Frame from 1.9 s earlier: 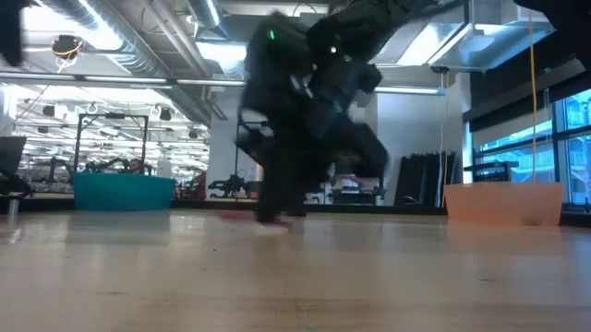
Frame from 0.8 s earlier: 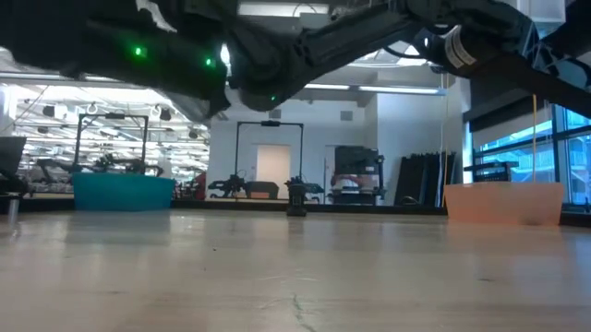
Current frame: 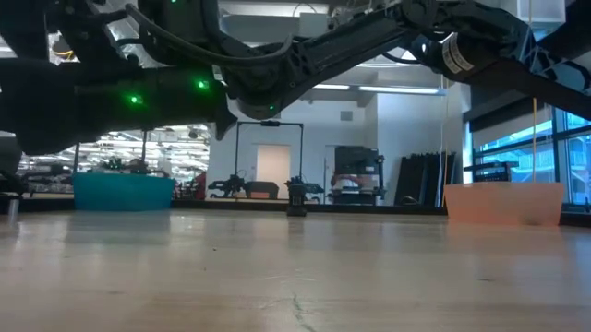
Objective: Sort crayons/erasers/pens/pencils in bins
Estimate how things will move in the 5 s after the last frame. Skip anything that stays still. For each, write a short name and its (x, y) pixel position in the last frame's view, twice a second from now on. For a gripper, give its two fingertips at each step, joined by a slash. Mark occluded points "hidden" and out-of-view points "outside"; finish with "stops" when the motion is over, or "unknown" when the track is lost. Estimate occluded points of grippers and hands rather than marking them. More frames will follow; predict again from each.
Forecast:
robot's left gripper: (45, 78)/(43, 71) outside outside outside outside outside outside (73, 74)/(69, 67) (188, 75)/(190, 66) (256, 30)/(259, 26) (229, 53)/(229, 49)
robot's right gripper: outside outside outside outside outside/(2, 119) outside/(17, 136) (22, 128)/(50, 128) (142, 71)/(143, 75) outside outside outside

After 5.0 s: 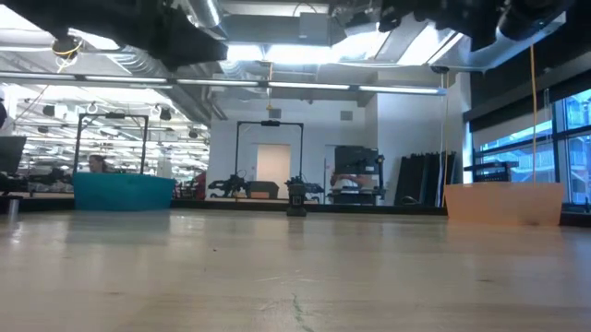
robot's left gripper: (229, 53)/(229, 49) (184, 45)/(183, 43) (164, 40)/(164, 39) (155, 45)/(155, 44) (154, 71)/(154, 71) stops
robot's right gripper: outside outside (473, 17)/(473, 17) (480, 24)/(479, 25) (479, 29)/(478, 29) (468, 39)/(467, 39) (465, 21)/(464, 21) (471, 27)/(471, 27) (449, 60)/(447, 61) (448, 73)/(446, 74) (451, 71)/(449, 72)

